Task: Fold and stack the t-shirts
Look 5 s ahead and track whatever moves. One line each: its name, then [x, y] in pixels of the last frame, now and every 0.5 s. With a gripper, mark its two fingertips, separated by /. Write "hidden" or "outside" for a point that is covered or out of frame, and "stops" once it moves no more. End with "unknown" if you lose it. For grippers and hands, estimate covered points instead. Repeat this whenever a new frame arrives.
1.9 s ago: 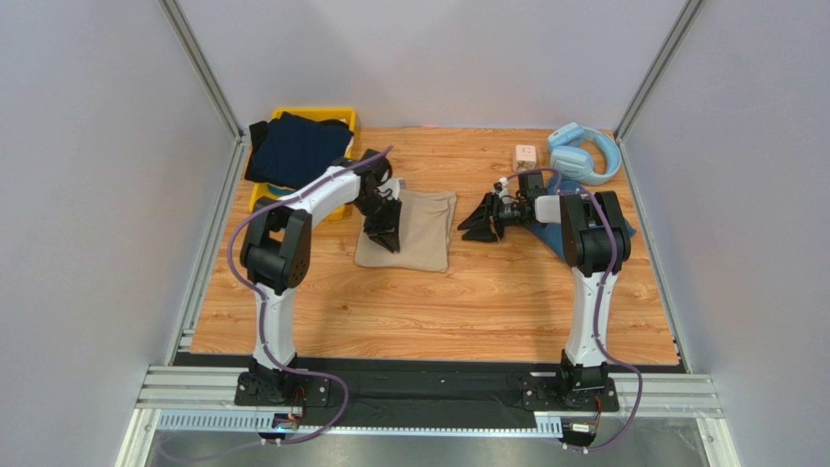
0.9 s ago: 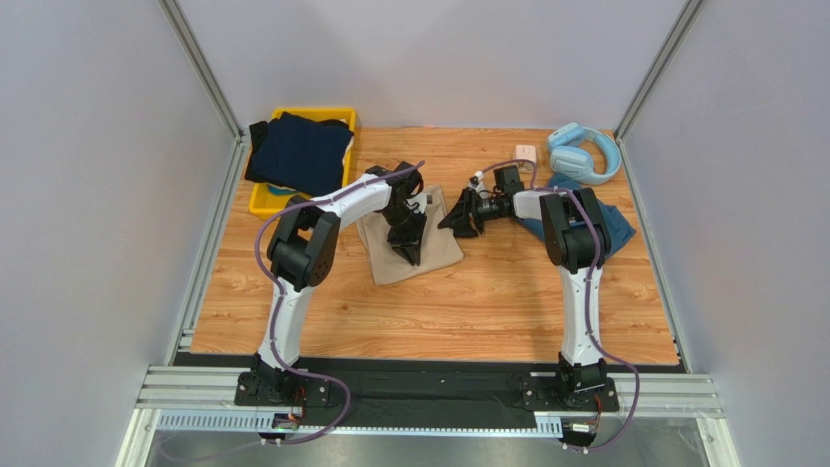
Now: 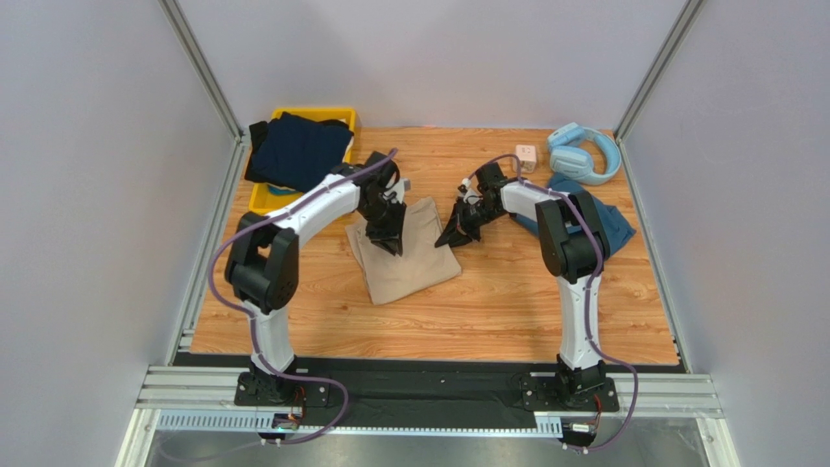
beige folded t-shirt: [403, 250] [439, 240] [434, 240] [429, 237] [427, 236] [423, 240] [418, 247] [414, 256] [409, 254] [396, 259] [394, 261]
robot's left gripper: [397, 253]/[401, 253] [381, 225]/[385, 225] [382, 234]/[387, 234] [386, 241]/[390, 241] [404, 223]/[408, 223] [438, 244]/[442, 244] [428, 267]/[431, 267] [420, 279]/[423, 279] [411, 277]/[415, 277] [402, 280]/[406, 280] [396, 282]/[400, 282]
robot's right gripper: [439, 247]/[439, 247] [470, 223]/[471, 223] [470, 235]/[470, 235] [457, 227]/[463, 230] [463, 200]/[473, 206] [460, 213]/[468, 220] [453, 214]/[460, 222] [448, 216]/[454, 225] [439, 234]/[445, 242] [419, 244]/[424, 251] [420, 254]/[420, 254]

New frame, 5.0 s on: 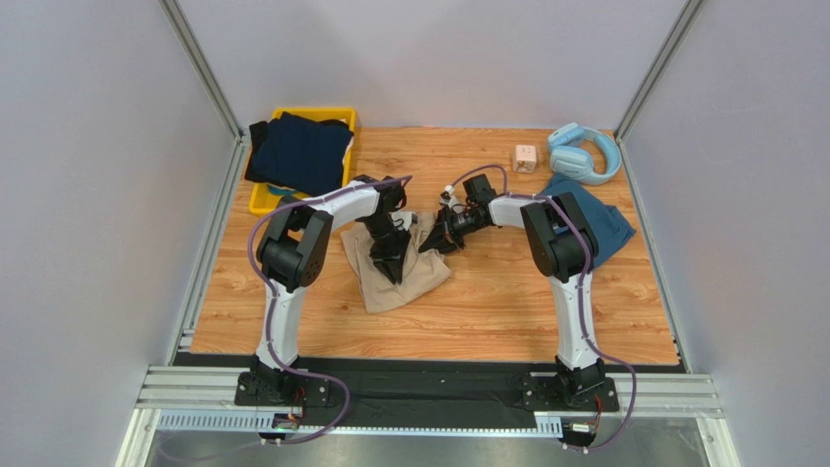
beige folded t-shirt: [394, 261] [415, 251] [452, 231] [505, 227] [539, 213] [563, 215] [575, 224] [583, 229] stops
robot's left gripper: [396, 282]/[400, 282] [381, 268]/[385, 268] [363, 253]/[368, 254] [364, 255]/[369, 256] [366, 257]/[370, 257] [369, 259]/[372, 260] [370, 261]/[373, 261] [371, 262]/[375, 263] [375, 252]/[380, 252] stops
robot's right gripper: [421, 254]/[421, 254] [442, 243]/[442, 243] [470, 205]/[470, 205] [528, 206]/[528, 206] [565, 193]/[565, 193] [596, 203]/[596, 203] [610, 215]/[616, 221] [641, 212]/[649, 219] [585, 217]/[592, 226] [621, 180]/[627, 190] [611, 190]/[615, 201]

